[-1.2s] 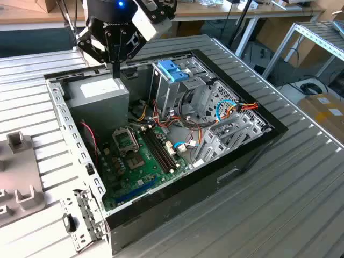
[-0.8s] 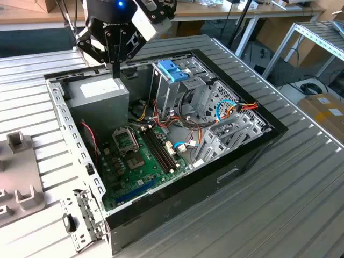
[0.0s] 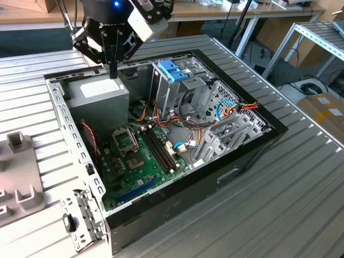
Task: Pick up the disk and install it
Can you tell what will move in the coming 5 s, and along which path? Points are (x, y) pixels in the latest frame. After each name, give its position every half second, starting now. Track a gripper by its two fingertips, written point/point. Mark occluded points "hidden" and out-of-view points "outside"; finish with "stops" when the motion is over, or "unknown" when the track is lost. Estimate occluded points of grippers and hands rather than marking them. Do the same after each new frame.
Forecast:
gripper: (114, 78)/(114, 78) (113, 79)/(113, 79) (112, 79)/(112, 79) (111, 79)/(111, 79) (110, 79)/(110, 79) (108, 80)/(108, 80) (106, 80)/(106, 80) (104, 81)/(104, 81) (101, 81)/(101, 81) (99, 81)/(99, 82) (97, 82)/(97, 82)

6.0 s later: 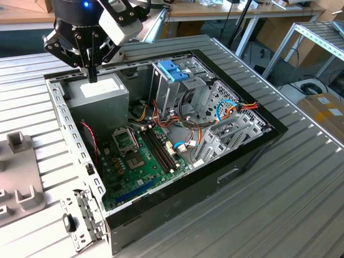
gripper: (94, 83)/(94, 83) (92, 83)/(92, 83) (91, 83)/(91, 83) (89, 84)/(89, 84) (88, 84)/(88, 84) (87, 84)/(87, 84) (86, 84)/(86, 84) (84, 85)/(84, 85) (82, 85)/(82, 85) (81, 85)/(81, 85) (79, 86)/(79, 86)

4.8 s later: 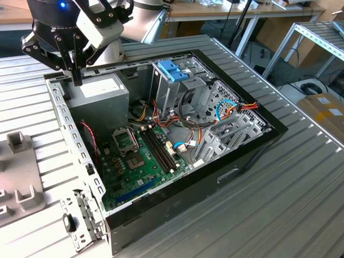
gripper: (80, 86)/(79, 86) (78, 86)/(78, 86) (76, 86)/(76, 86) (74, 87)/(74, 87) (72, 87)/(72, 87) (70, 88)/(70, 88) (68, 88)/(68, 88) (66, 88)/(66, 88) (64, 89)/(64, 89) (62, 89)/(62, 89) (60, 90)/(60, 90)

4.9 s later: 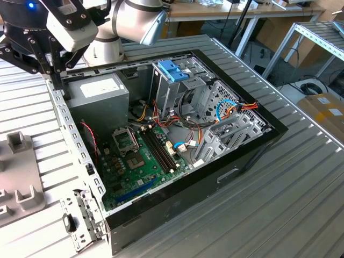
gripper: (61, 90)/(60, 90) (58, 90)/(58, 90) (56, 91)/(56, 91) (54, 91)/(53, 91) (51, 92)/(51, 92) (49, 92)/(49, 92) (46, 93)/(46, 93) (44, 93)/(44, 93) (41, 94)/(41, 94) (38, 95)/(37, 95) (34, 95)/(33, 95)

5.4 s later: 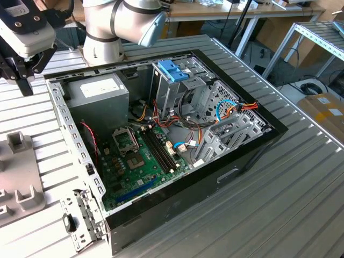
gripper: (31, 96)/(31, 96) (26, 97)/(26, 97) (22, 98)/(22, 98) (19, 99)/(19, 99) (16, 99)/(16, 99) (13, 100)/(13, 100) (9, 101)/(9, 101) (6, 101)/(6, 101) (3, 102)/(3, 102) (1, 102)/(0, 102) outside

